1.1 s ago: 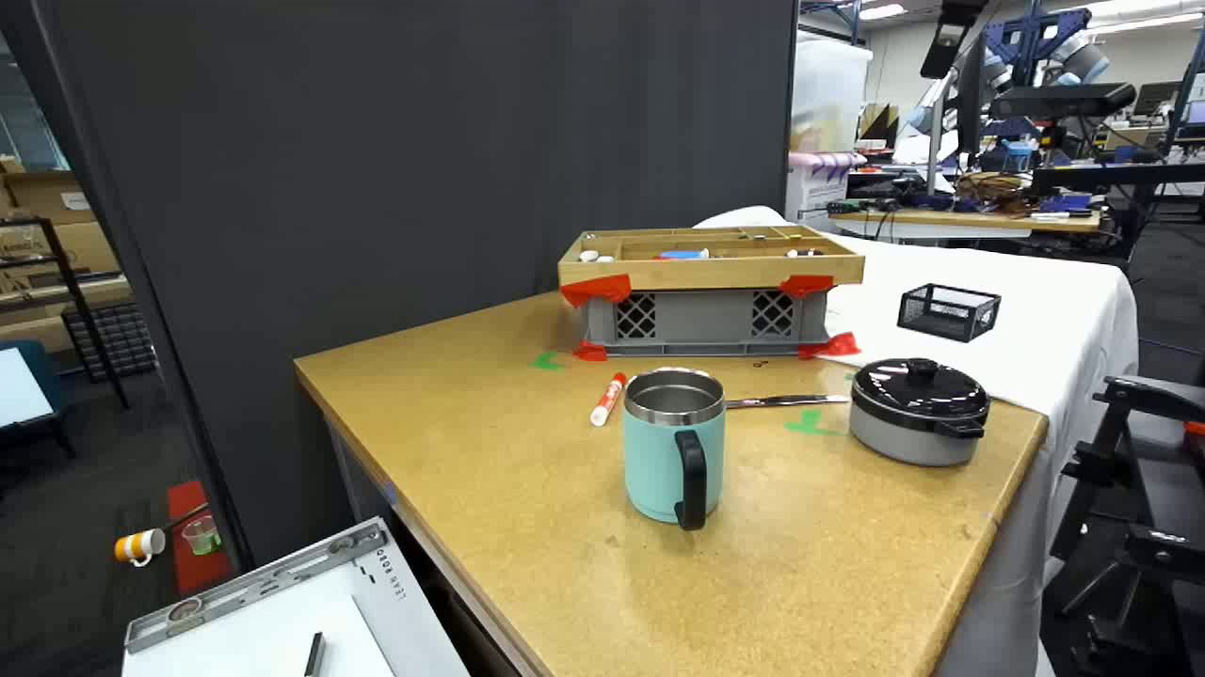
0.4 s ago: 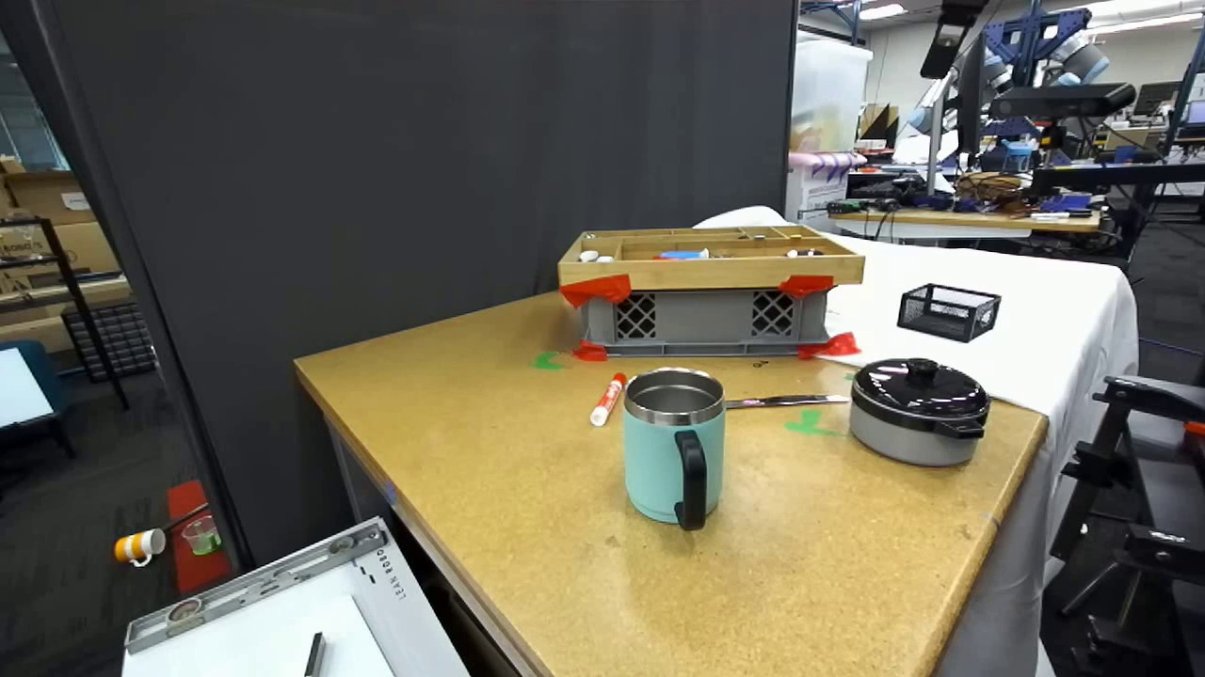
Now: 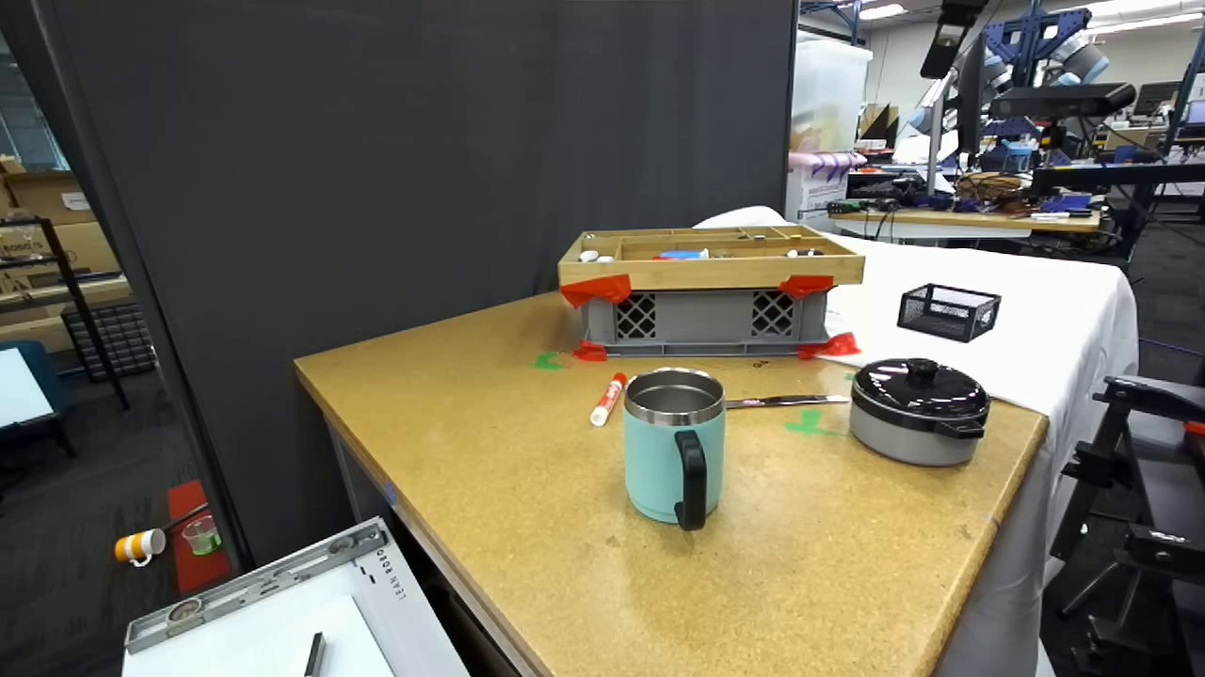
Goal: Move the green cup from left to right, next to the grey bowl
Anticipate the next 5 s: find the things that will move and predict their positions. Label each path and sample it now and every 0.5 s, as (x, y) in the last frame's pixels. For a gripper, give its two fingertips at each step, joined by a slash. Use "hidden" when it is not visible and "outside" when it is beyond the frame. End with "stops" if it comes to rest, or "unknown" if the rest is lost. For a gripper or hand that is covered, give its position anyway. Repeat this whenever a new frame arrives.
gripper: (930, 73)/(934, 74) (930, 73)/(934, 74) (930, 73)/(934, 74) (930, 73)/(934, 74) (930, 73)/(934, 74) (924, 74)/(931, 75) (882, 111)/(911, 118) (819, 179)/(873, 192) (774, 230)/(858, 251) (747, 265)/(847, 291) (748, 273)/(856, 300)

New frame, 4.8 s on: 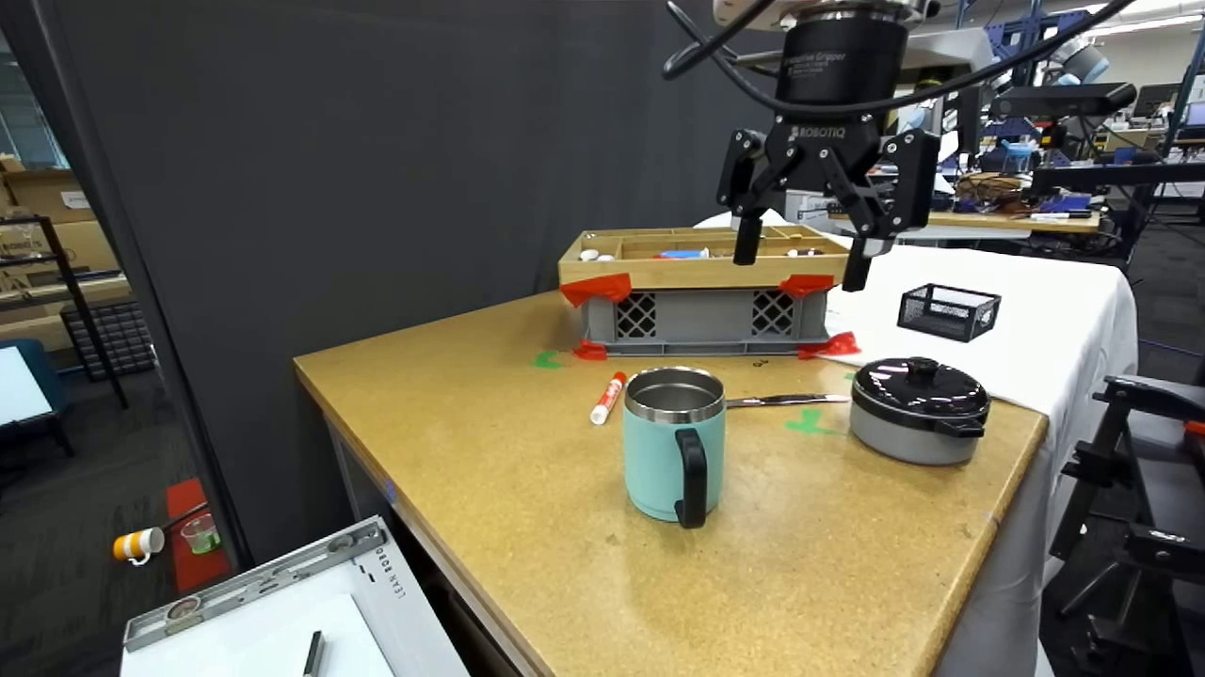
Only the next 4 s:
mint green mug with black handle: (674, 448) (674, 448) (674, 448) (673, 447) (653, 442) (683, 414) (740, 398) (771, 395) (775, 396)
gripper: (745, 265)/(845, 290) (744, 334)/(862, 364) (676, 388)/(777, 415) (669, 422)/(726, 438) (689, 433)/(698, 435) (705, 412)/(713, 414) (770, 386)/(777, 388) (807, 390)/(813, 392) (794, 389)/(838, 405)

